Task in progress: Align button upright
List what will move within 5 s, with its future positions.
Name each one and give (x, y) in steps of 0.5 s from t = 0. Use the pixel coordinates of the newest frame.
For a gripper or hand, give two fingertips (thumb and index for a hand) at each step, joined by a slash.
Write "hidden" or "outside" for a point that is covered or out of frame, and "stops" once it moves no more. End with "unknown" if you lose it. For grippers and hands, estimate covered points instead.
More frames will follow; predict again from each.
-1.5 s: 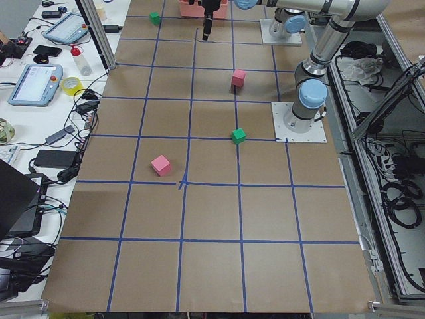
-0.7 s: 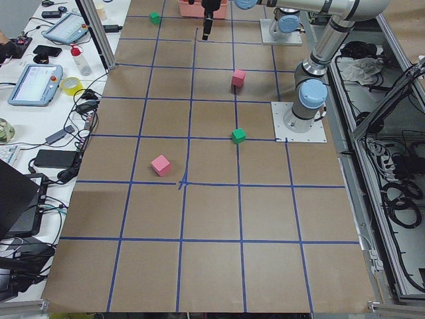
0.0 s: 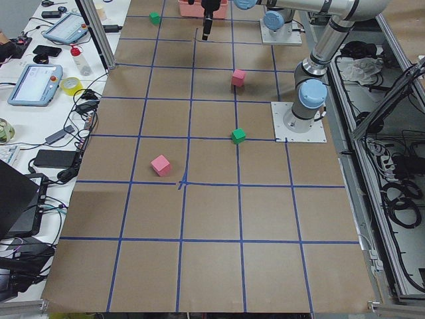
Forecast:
robot's right gripper: outside (206, 7)/outside (208, 8)/(206, 1) (209, 6)/outside (210, 10)/(209, 4) (209, 9)/(209, 6) outside outside outside (208, 7)/(206, 1) (210, 13)/(209, 8)

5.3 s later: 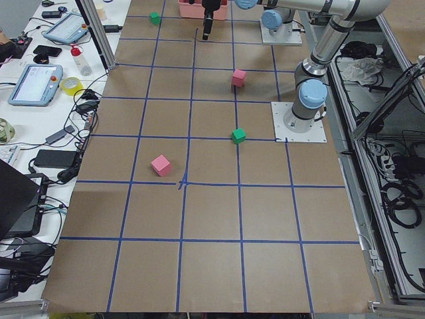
robot's left gripper: (205, 40)/(205, 28) (205, 40)/(205, 28) (205, 40)/(205, 28) (205, 40)/(205, 28) (205, 41)/(205, 28) (204, 41)/(204, 28) (203, 44)/(203, 32) (203, 57)/(202, 44) (199, 66)/(199, 53) (193, 70)/(192, 58) (189, 74)/(188, 63)
robot's right gripper: (209, 12)/(209, 9) (206, 0)/outside outside (185, 21)/(186, 18) (180, 58)/(181, 55) (181, 69)/(182, 66) (182, 63)/(184, 55) (186, 22)/(187, 14) outside stops

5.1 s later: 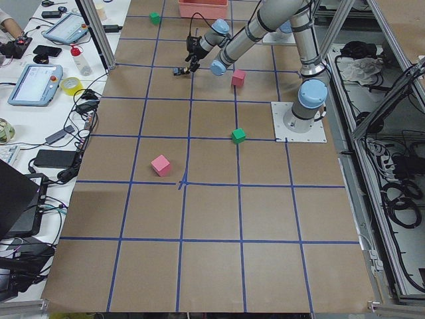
yellow-capped push button: (181, 71) (181, 71) (181, 71) (181, 71) (181, 71) (182, 67) (184, 61) (191, 58) (195, 58) hidden hidden
person's hand: (19, 39)/(23, 40) (19, 39)/(23, 40) (19, 39)/(23, 39) (19, 39)/(23, 39) (19, 39)/(23, 39) (29, 31)/(35, 29) (41, 21)/(49, 17) (47, 17)/(54, 13) stops
robot's left gripper: (187, 73)/(186, 62) (186, 75)/(185, 64) (187, 76)/(187, 66) (185, 74)/(185, 65) (185, 74)/(185, 67) (183, 70)/(183, 65) (185, 62)/(184, 57) (197, 57)/(195, 52) (201, 55)/(198, 50) (200, 57)/(197, 52) (199, 59)/(195, 54)

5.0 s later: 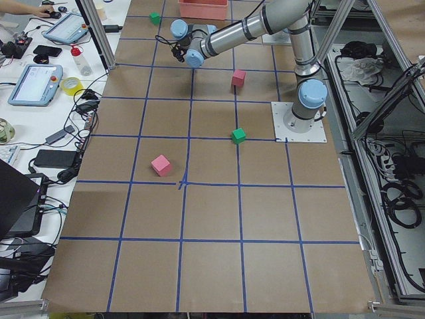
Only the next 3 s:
robot's left gripper: (199, 59)/(195, 54) (200, 60)/(191, 49) (200, 52)/(193, 40) (206, 43)/(207, 30) (205, 43)/(208, 31) (202, 42)/(204, 30) (199, 46)/(201, 33)

